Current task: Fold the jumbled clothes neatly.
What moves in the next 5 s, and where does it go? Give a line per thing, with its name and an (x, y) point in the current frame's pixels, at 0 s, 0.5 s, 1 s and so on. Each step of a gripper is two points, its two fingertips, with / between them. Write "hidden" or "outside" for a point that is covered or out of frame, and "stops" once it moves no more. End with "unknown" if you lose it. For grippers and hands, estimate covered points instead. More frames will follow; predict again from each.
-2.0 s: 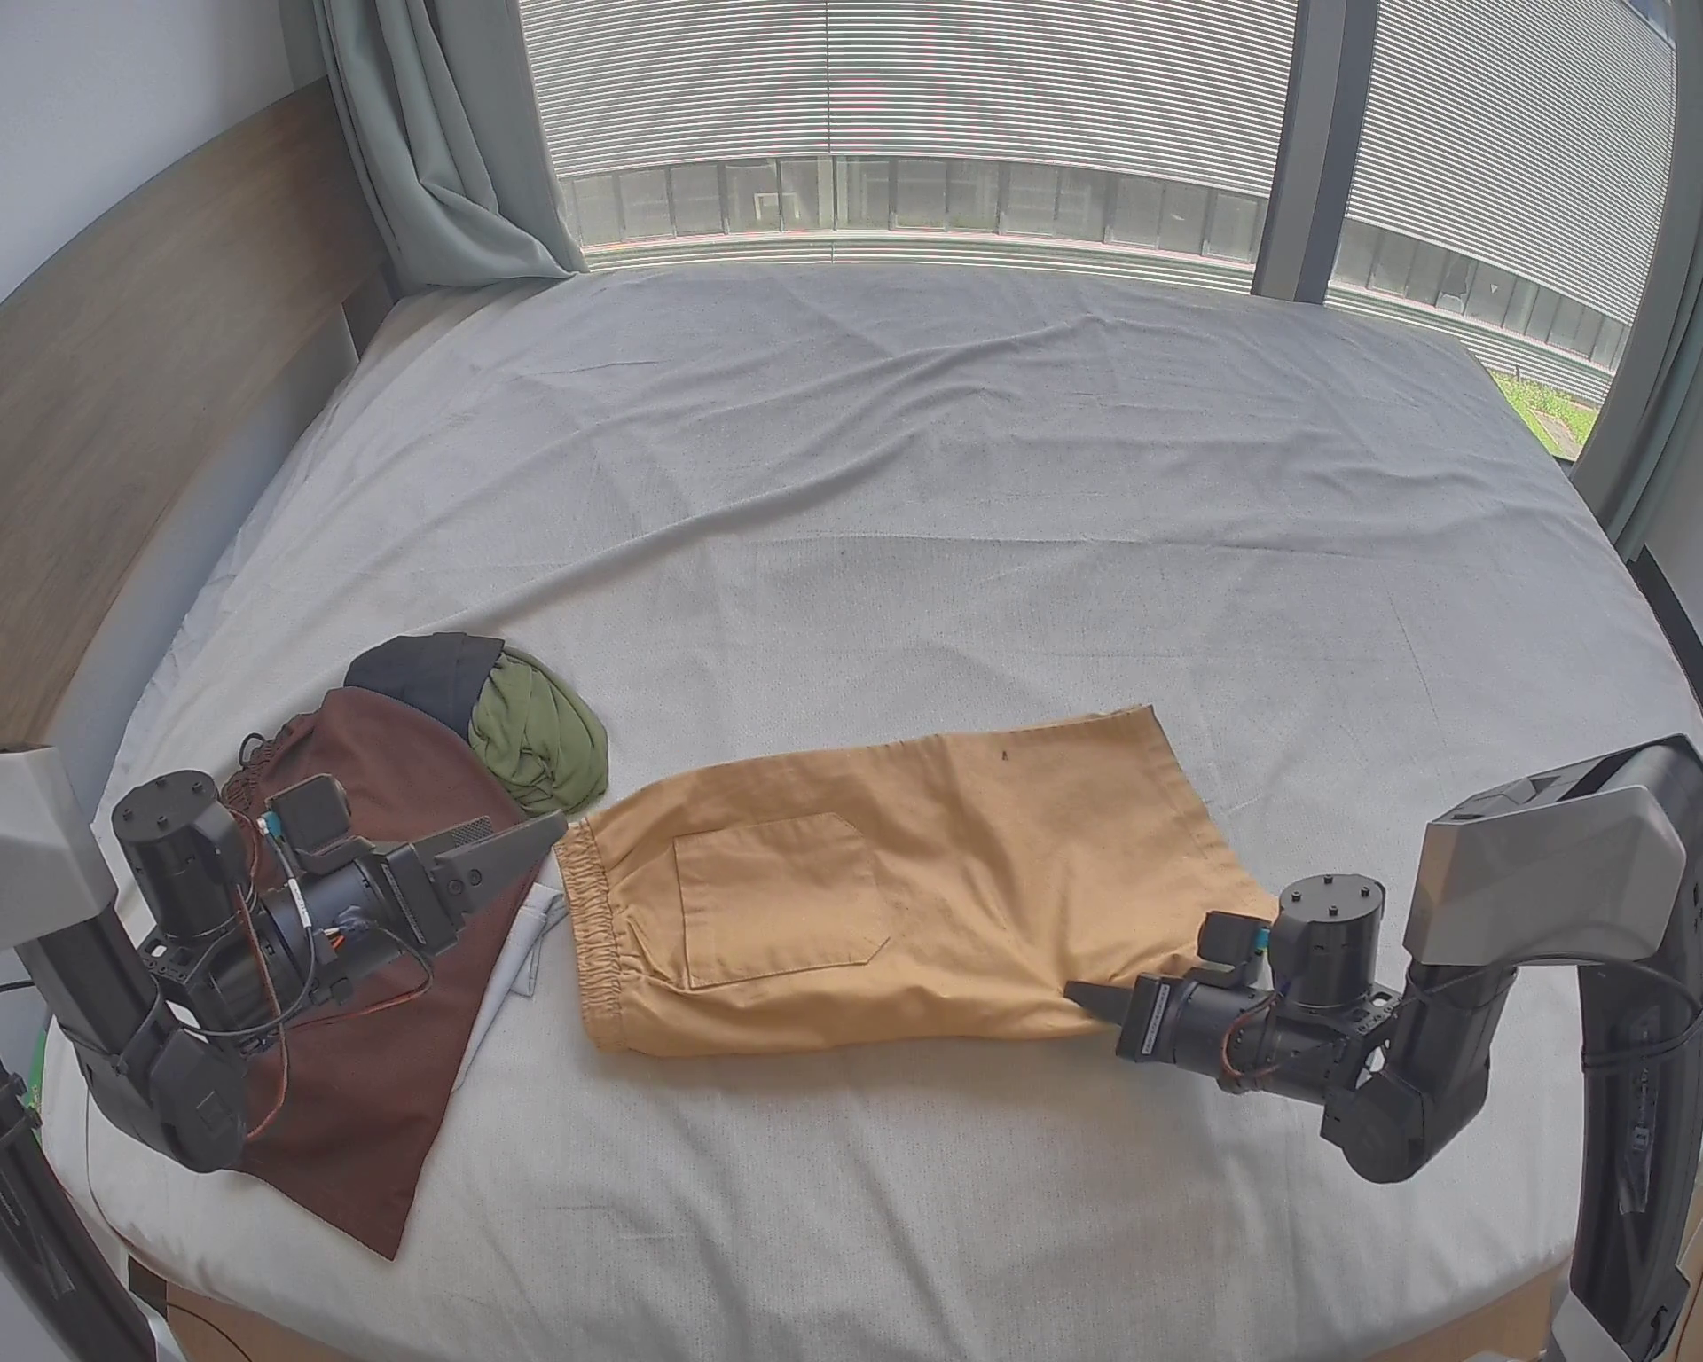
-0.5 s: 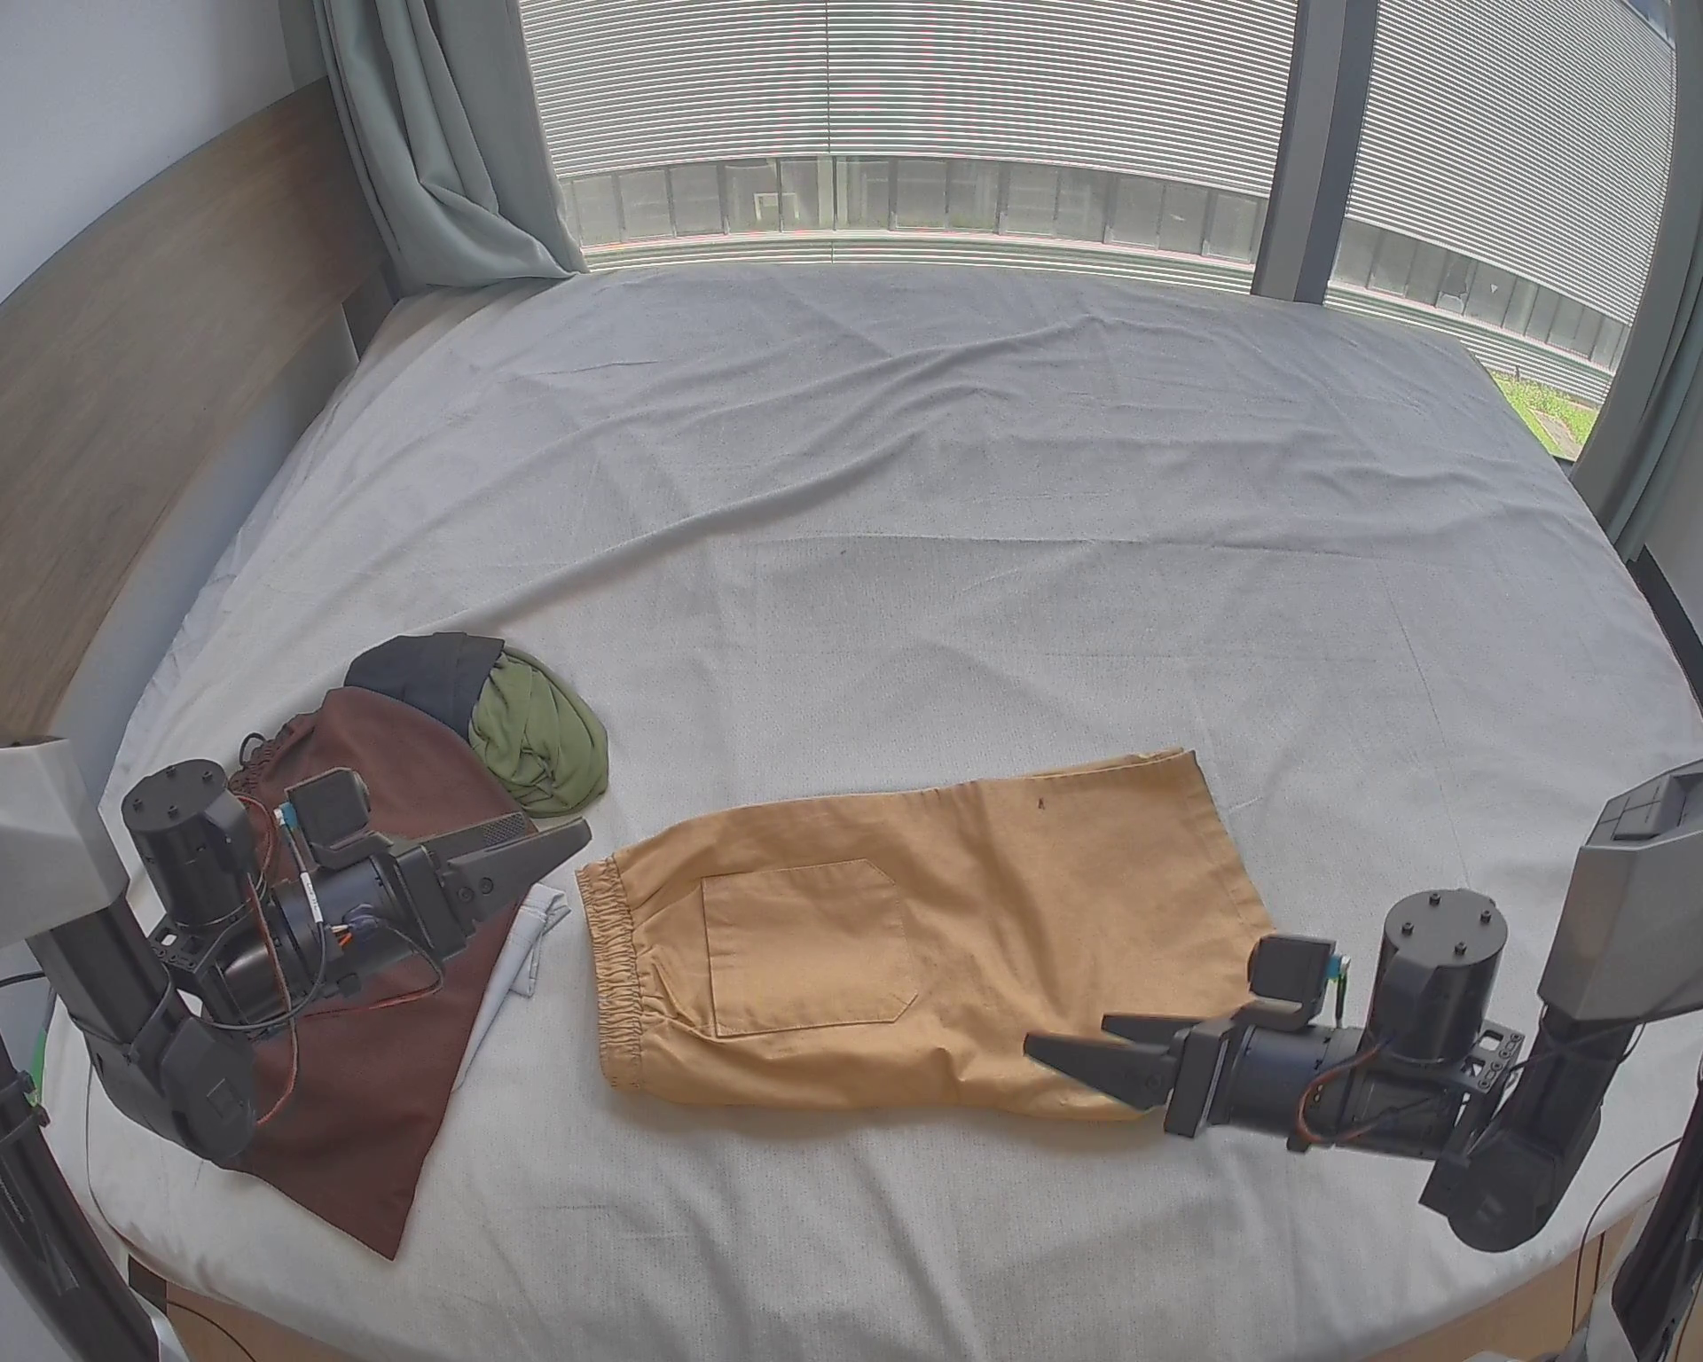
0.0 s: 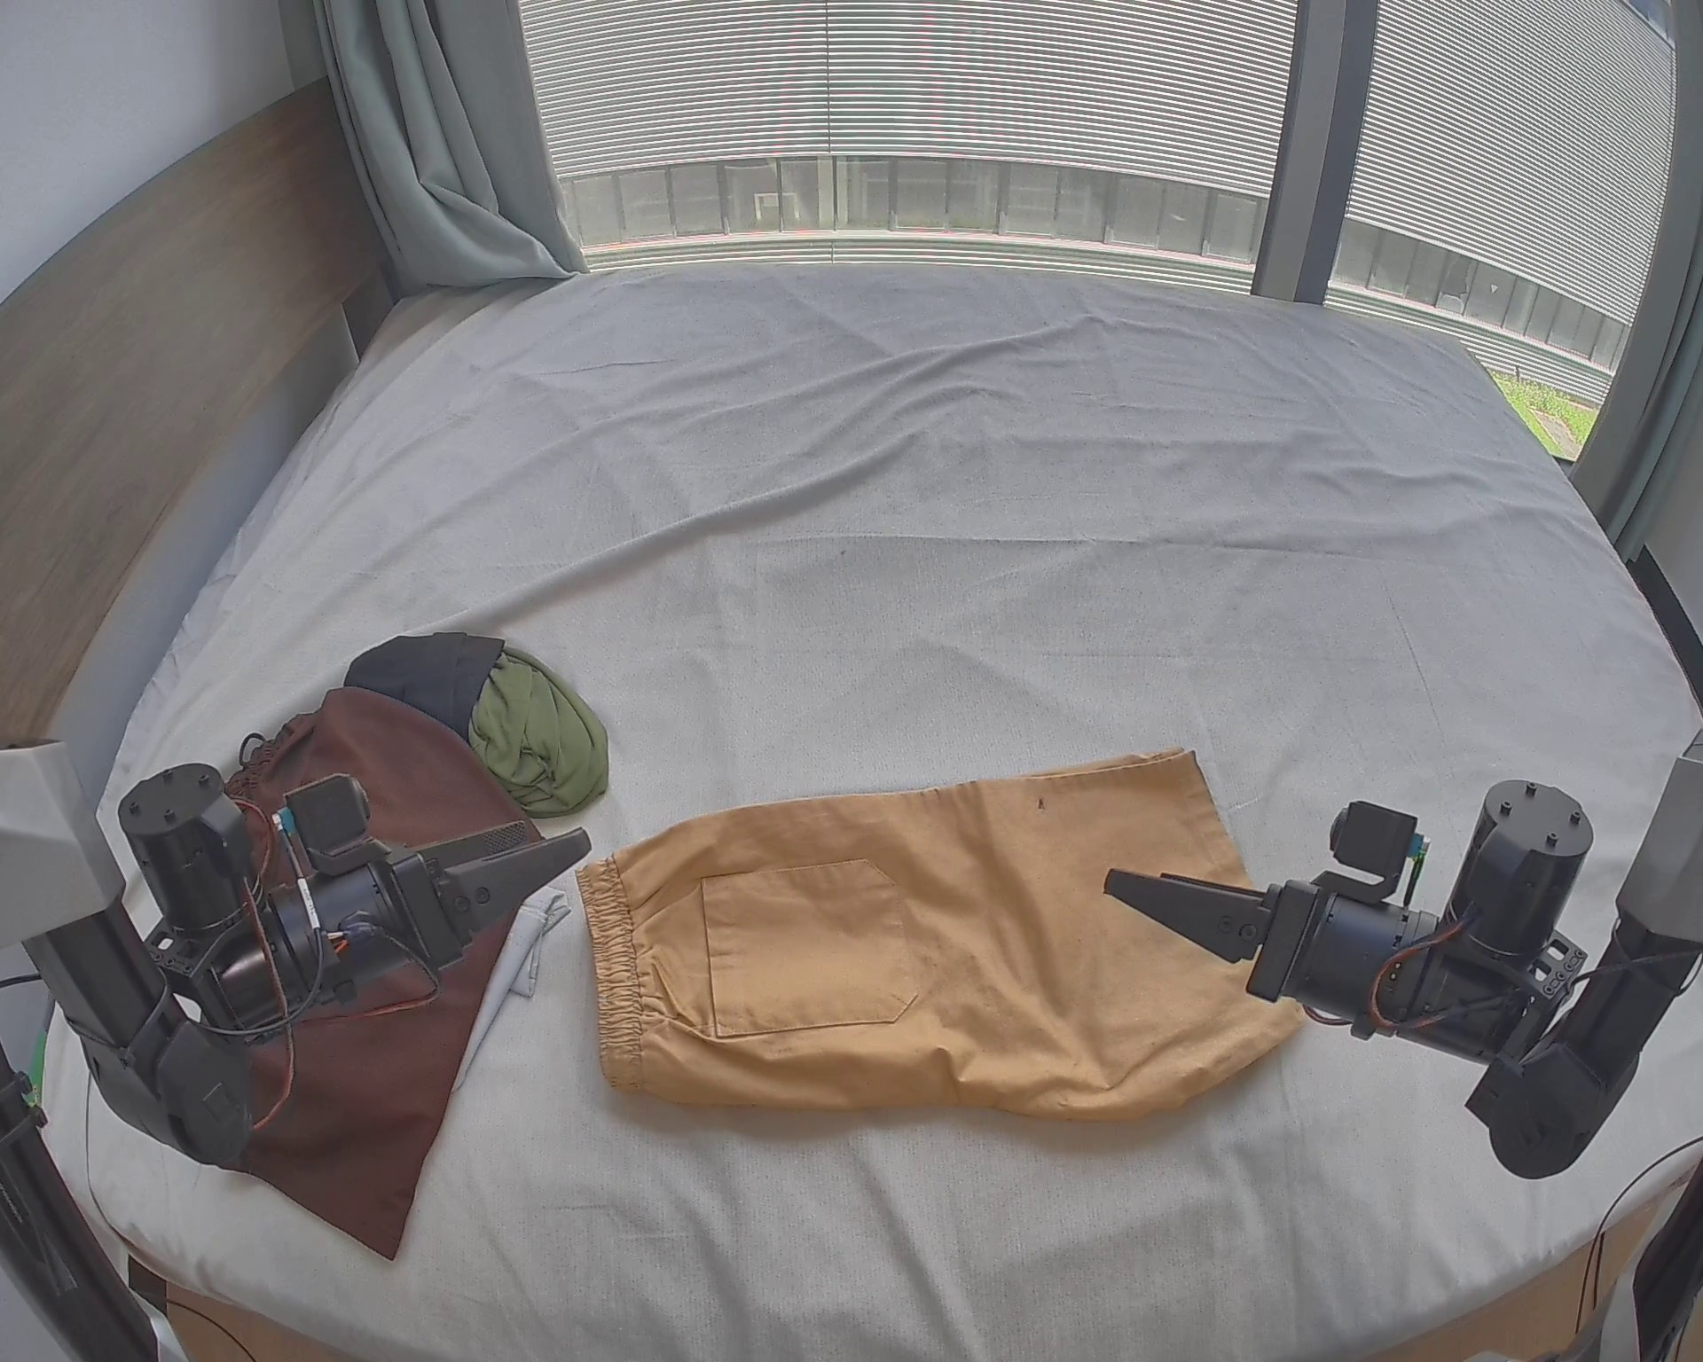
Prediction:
tan shorts: (945, 944) (945, 944) (945, 944) (945, 944) (945, 944) (945, 944) (944, 944) (940, 943) (936, 942) (919, 947) (883, 960)
robot's left gripper: (524, 833)/(583, 845) (540, 905)/(597, 903) (566, 989)/(624, 981) (598, 1060)/(659, 1049) (632, 1073)/(693, 1063) (643, 1019)/(706, 994) (654, 1010)/(719, 982) (671, 987)/(679, 984) (665, 981)/(673, 978) (640, 969)/(647, 965) (587, 968)/(594, 965)
robot's right gripper: (1112, 876)/(1163, 877) (1133, 859)/(1182, 865) (1134, 861)/(1184, 867) (1127, 873)/(1178, 879) (1120, 883)/(1172, 887) (1118, 885)/(1170, 889) (1118, 885)/(1170, 889) (1114, 892)/(1167, 896) (1112, 897)/(1166, 902) (1112, 899)/(1166, 903) (1102, 911)/(1157, 912)

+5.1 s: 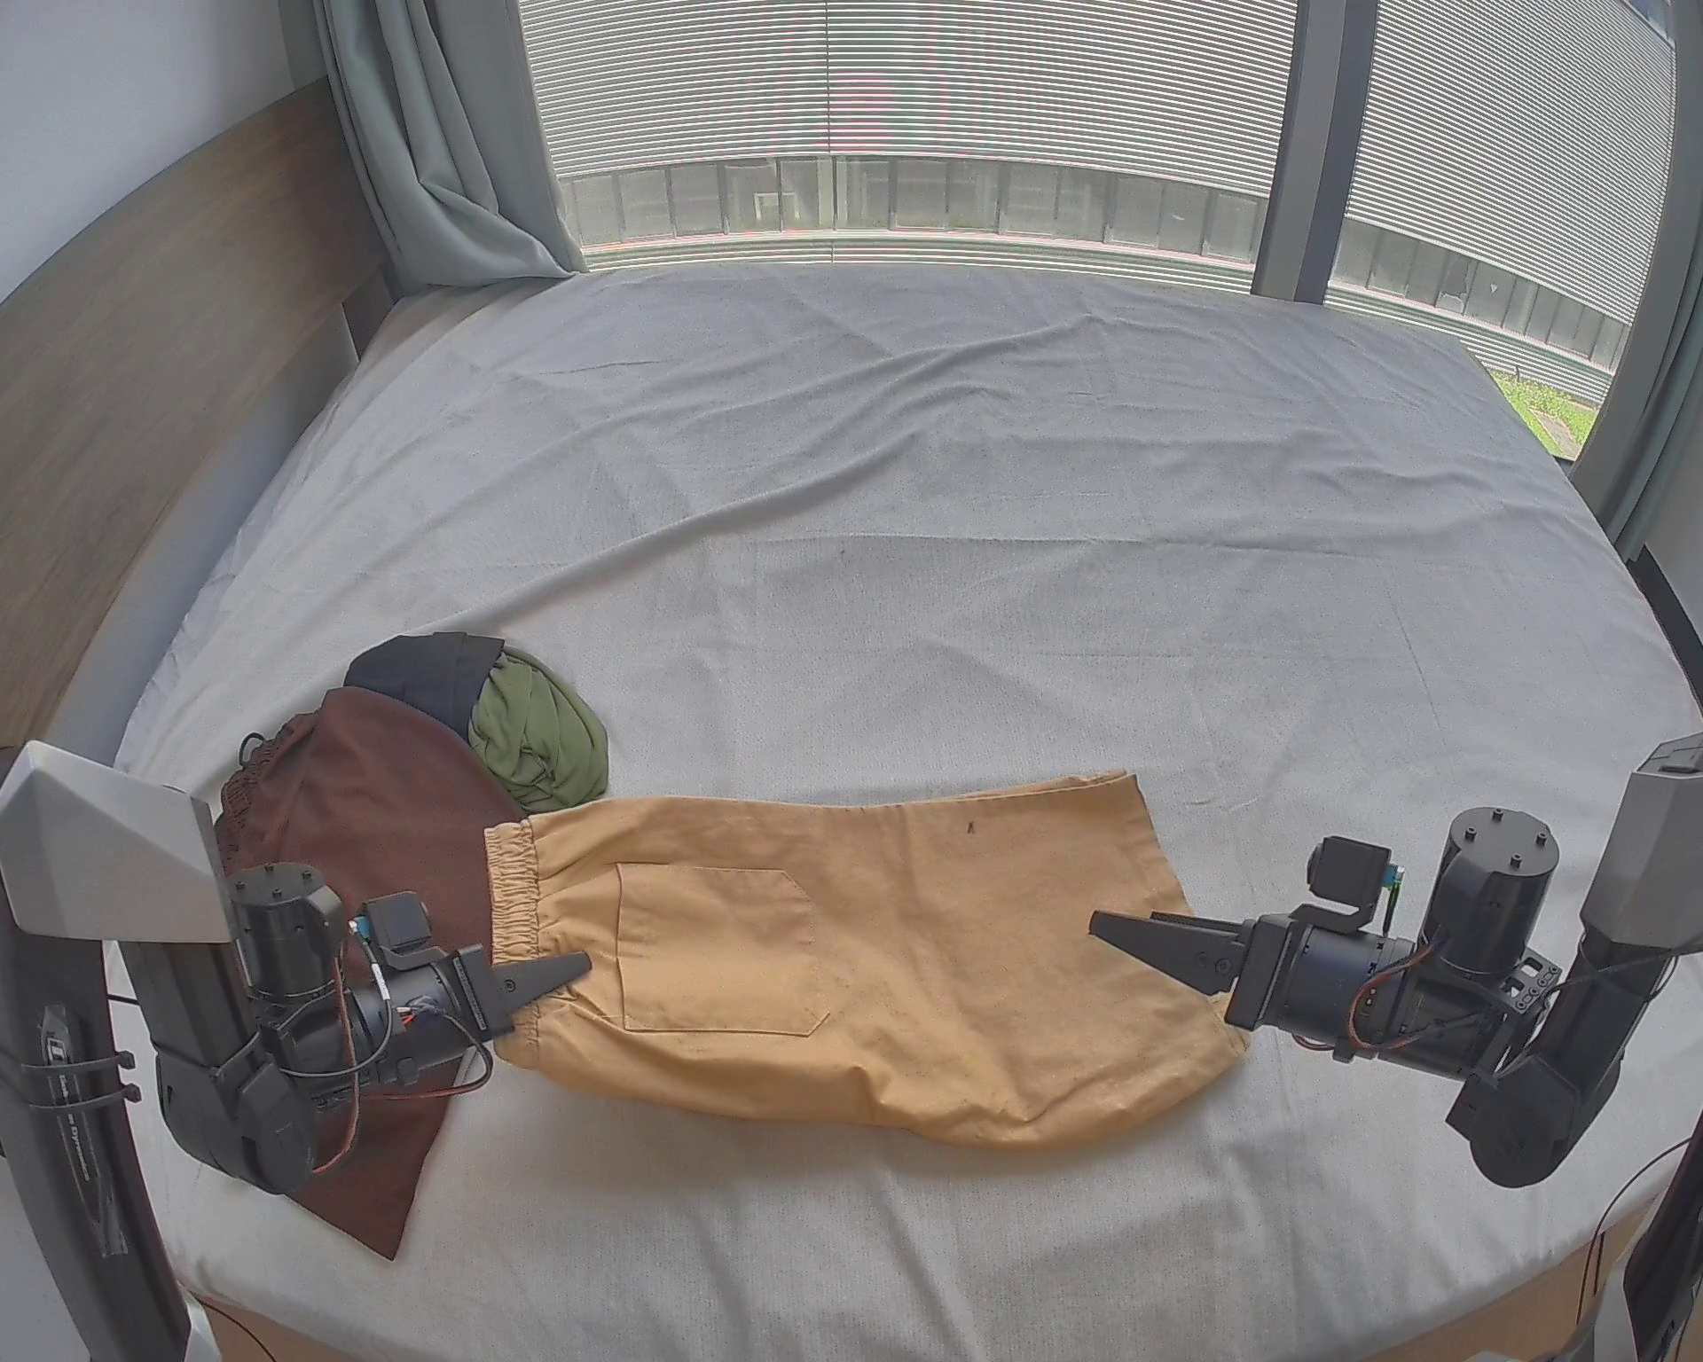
tan shorts: (876, 963) (856, 965) (837, 967) (832, 964) (856, 958) (889, 958) (914, 958) (935, 958) (955, 960) (966, 968) (971, 978)
robot's left gripper: (577, 966)/(584, 963) (519, 959)/(525, 956) (525, 947)/(532, 945) (567, 922)/(574, 921) (641, 896)/(648, 894) (706, 881)/(714, 880) (758, 881)/(767, 879) (816, 887)/(825, 886) (903, 900)/(913, 898) (960, 926)/(970, 924) (985, 953)/(995, 951)
robot's right gripper: (1097, 916)/(1154, 914) (1089, 927)/(1147, 923) (1085, 930)/(1143, 926) (1086, 929)/(1144, 924) (1088, 925)/(1146, 921) (1093, 917)/(1151, 914) (1098, 908)/(1155, 905) (1113, 888)/(1168, 889) (1133, 863)/(1187, 868) (1141, 850)/(1194, 857) (1146, 844)/(1199, 852)

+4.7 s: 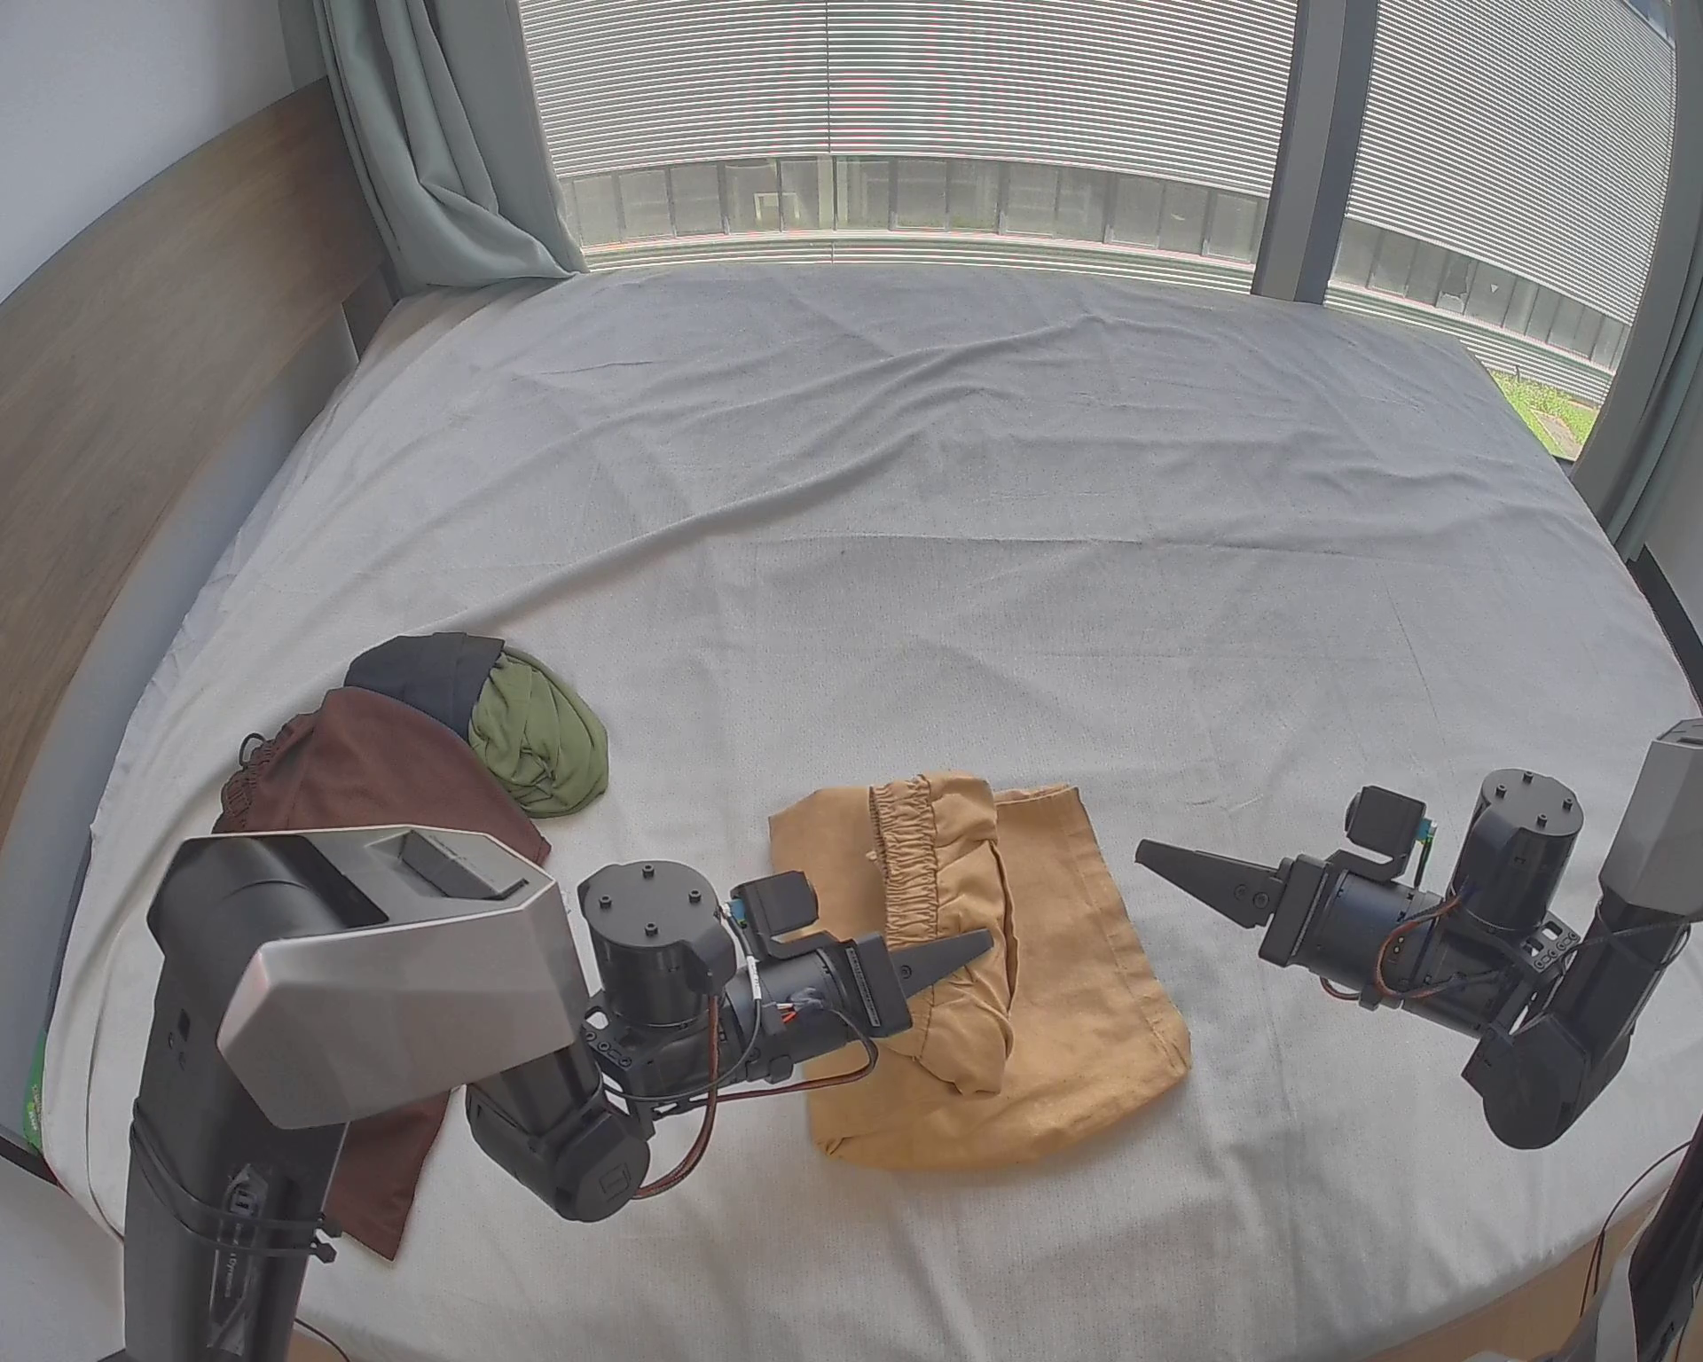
robot's left gripper: (976, 943)/(986, 941) (971, 954)/(1013, 946) (941, 942)/(1021, 924) (850, 901)/(931, 881) (685, 879)/(767, 884) (557, 842)/(632, 866) (450, 867)/(528, 947) (424, 884)/(487, 994) stops
robot's right gripper: (1144, 846)/(1197, 854) (1148, 841)/(1201, 850) (1146, 847)/(1199, 856) (1139, 857)/(1193, 864) (1136, 855)/(1190, 861) (1135, 853)/(1189, 857) (1132, 863)/(1186, 867) (1126, 907)/(1185, 913) (1144, 984)/(1211, 981) (1119, 1021)/(1187, 1022) (1065, 1036)/(1133, 1040)

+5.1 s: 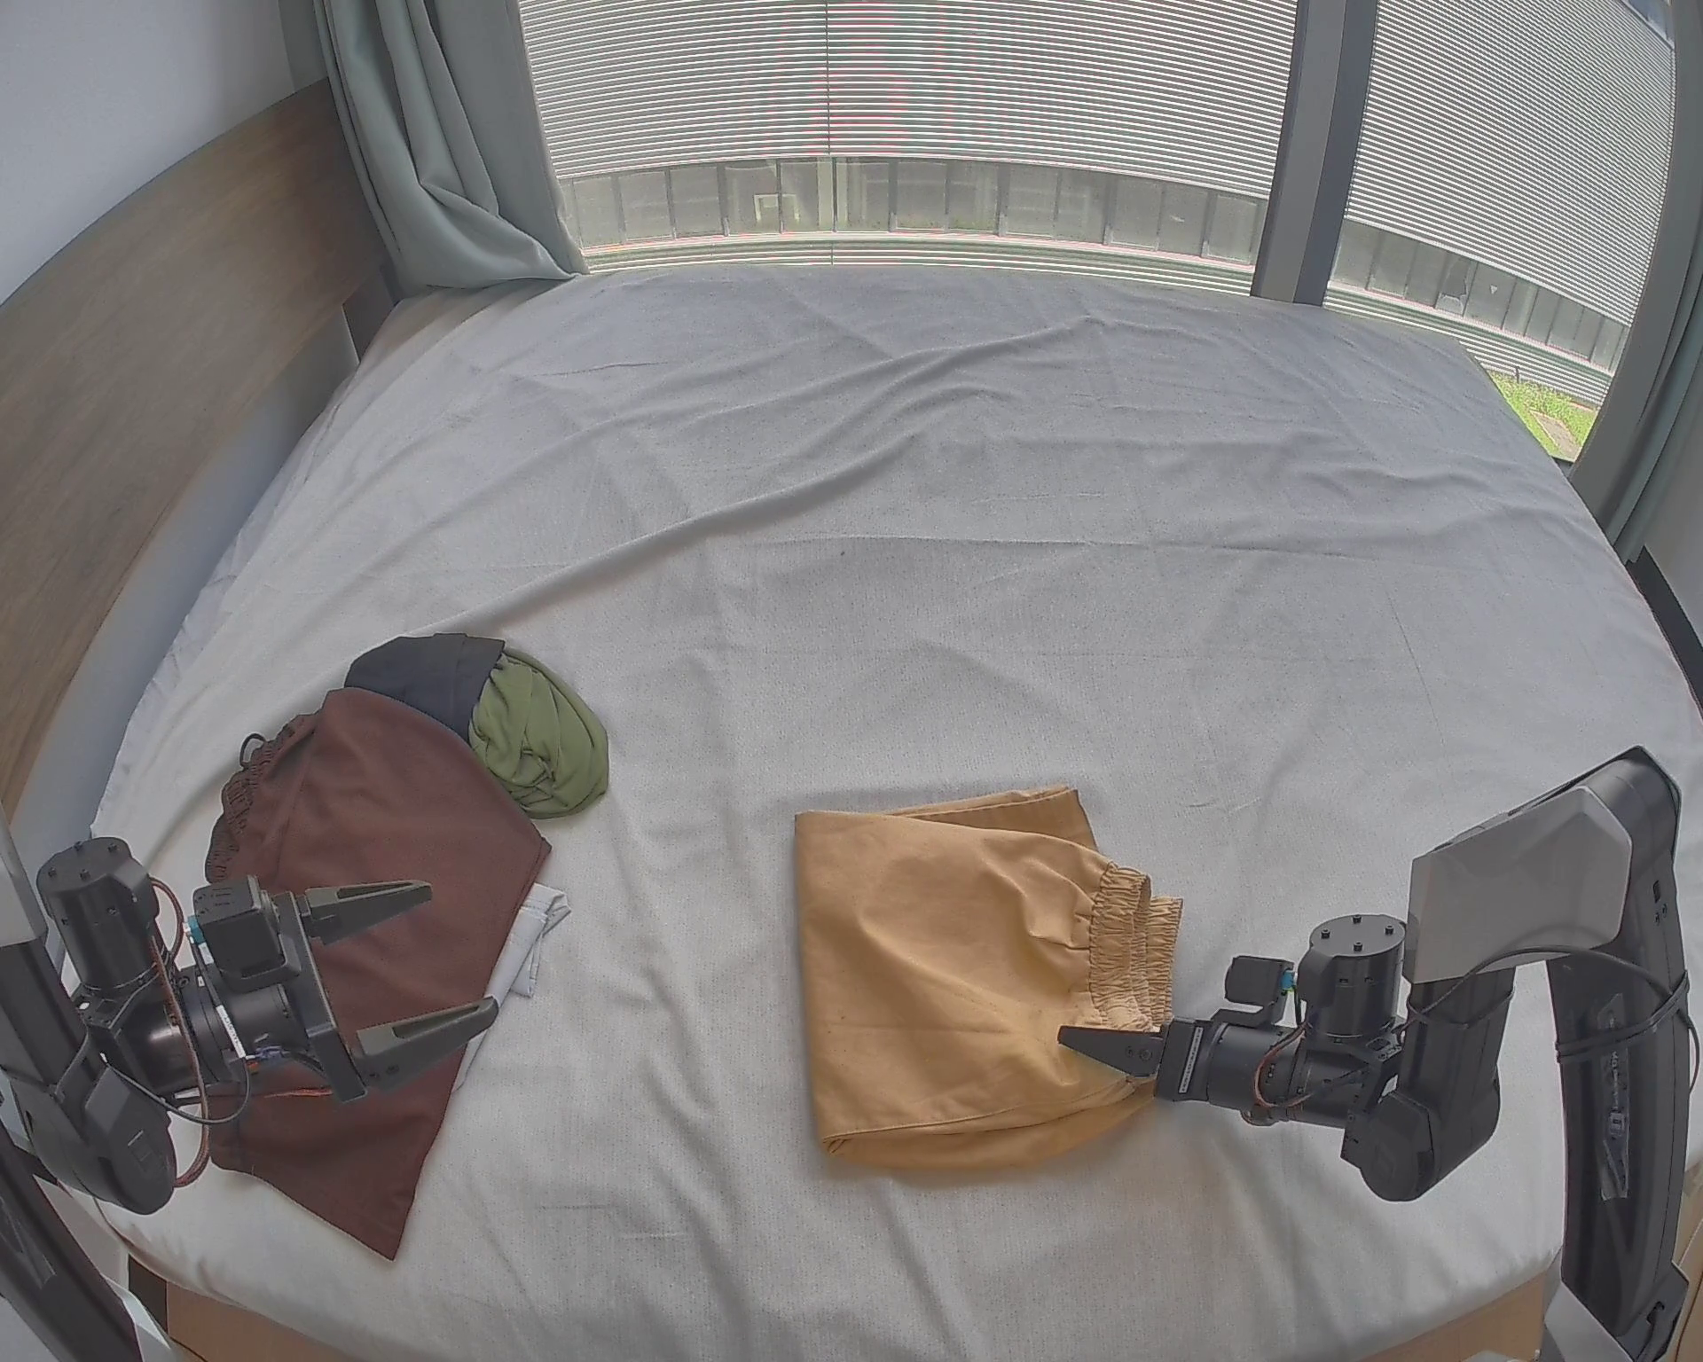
tan shorts: (982, 979) (982, 977) (982, 976) (977, 971) (972, 967) (973, 950) (976, 923) (974, 888) (965, 842) (953, 797) (944, 758)
robot's left gripper: (429, 896)/(491, 1007) (430, 895)/(491, 1007) (430, 895)/(492, 1007) (435, 901)/(496, 1014) (440, 905)/(501, 1020) (450, 909)/(511, 1028) (460, 916)/(520, 1039) (462, 916)/(522, 1040) (469, 920)/(528, 1046) (471, 923)/(530, 1049) (476, 931)/(535, 1058)
robot's right gripper: (1062, 1037)/(1129, 1041) (1059, 1037)/(1126, 1040) (1083, 1044)/(1100, 1045) (1078, 1032)/(1095, 1032) (1063, 996)/(1080, 995) (1057, 958)/(1072, 955) (1044, 903)/(1058, 898) (1033, 849)/(1046, 844) (1022, 767)/(1034, 765) (1004, 715)/(1016, 714) (995, 677)/(1006, 677)

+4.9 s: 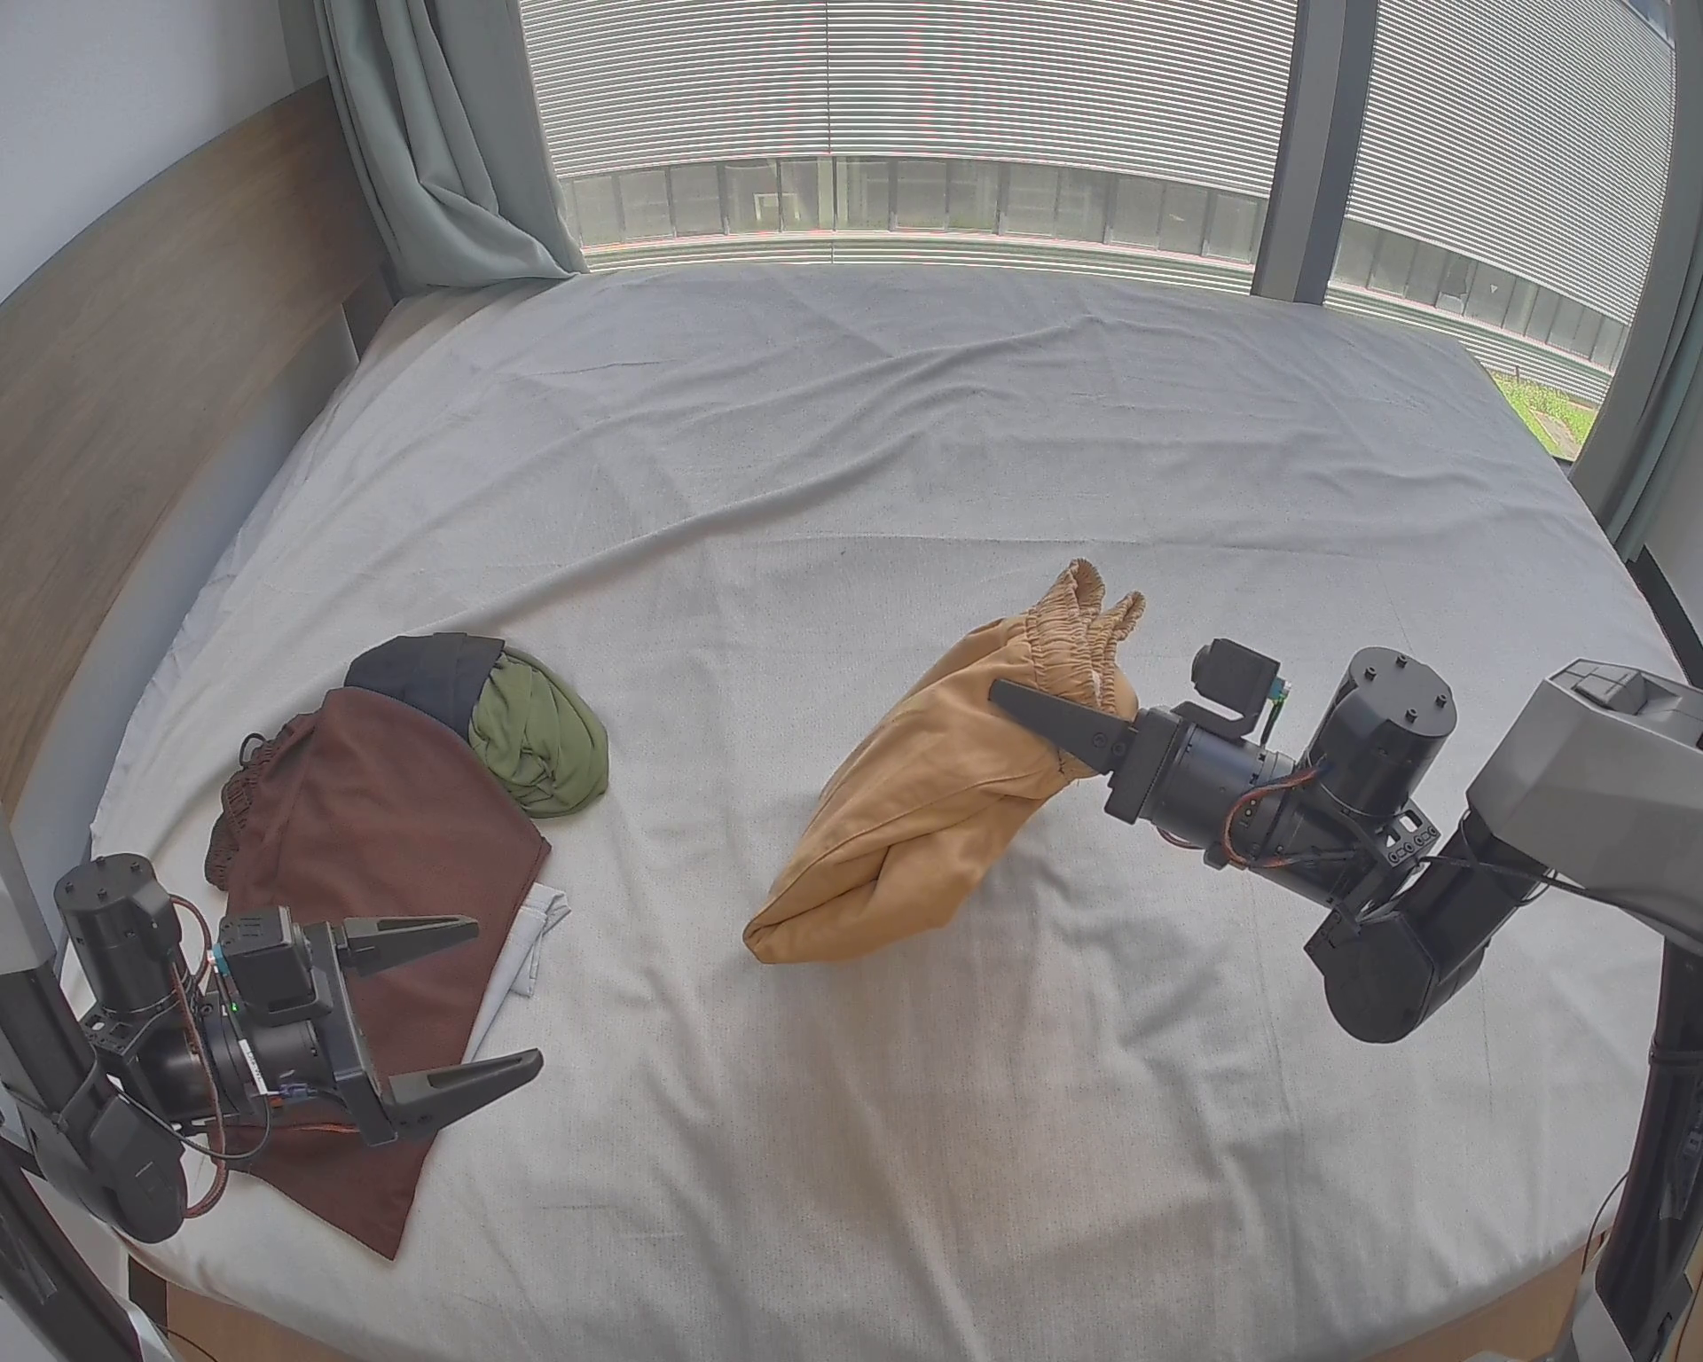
tan shorts: (945, 771) (939, 705) (934, 683) (929, 662) (928, 651) (933, 703) (940, 782) (946, 792) (951, 796) stops
robot's right gripper: (997, 685)/(1008, 685) (997, 618)/(1005, 621) (979, 582)/(987, 586) (981, 623)/(988, 626) (991, 539)/(996, 544) (992, 658)/(999, 663) (1024, 813)/(1035, 816) (1029, 818)/(1040, 822) (1014, 840)/(1064, 854) (1025, 922)/(1084, 922) (986, 788)/(1040, 791)

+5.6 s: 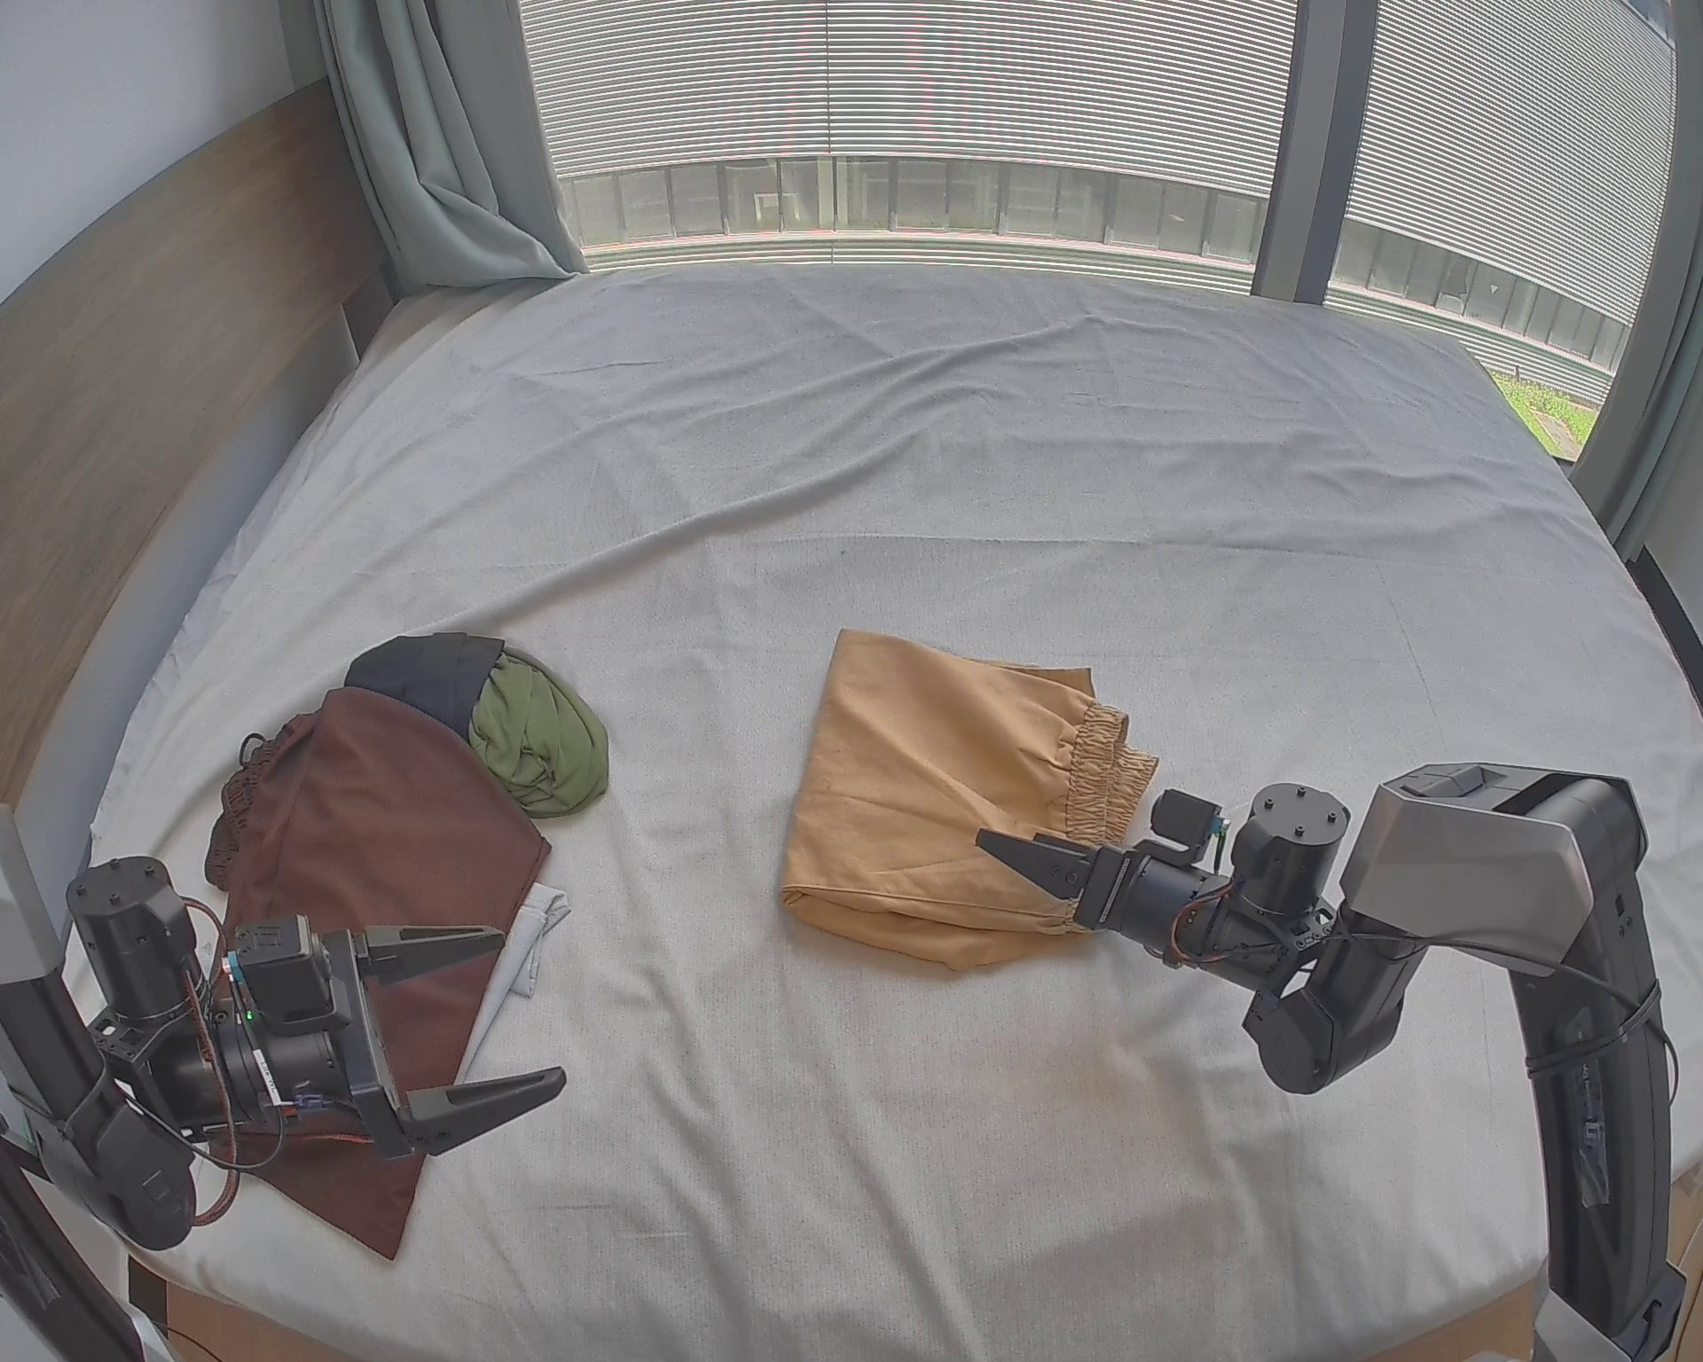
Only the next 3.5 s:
robot's left gripper: (502, 943)/(558, 1077) (509, 948)/(564, 1086) (536, 970)/(588, 1117) (625, 1046)/(662, 1230) (628, 1053)/(658, 1353) (381, 945)/(451, 1244) (221, 1113)/(321, 1300) (107, 1138)/(222, 1223)
robot's right gripper: (985, 832)/(1038, 837) (994, 793)/(1048, 800) (1110, 676)/(1165, 675) (1314, 623)/(1366, 612) (1555, 670)/(1576, 613) (1600, 1085)/(1632, 951) (1591, 1160)/(1674, 1050) (1613, 1133)/(1700, 1061)

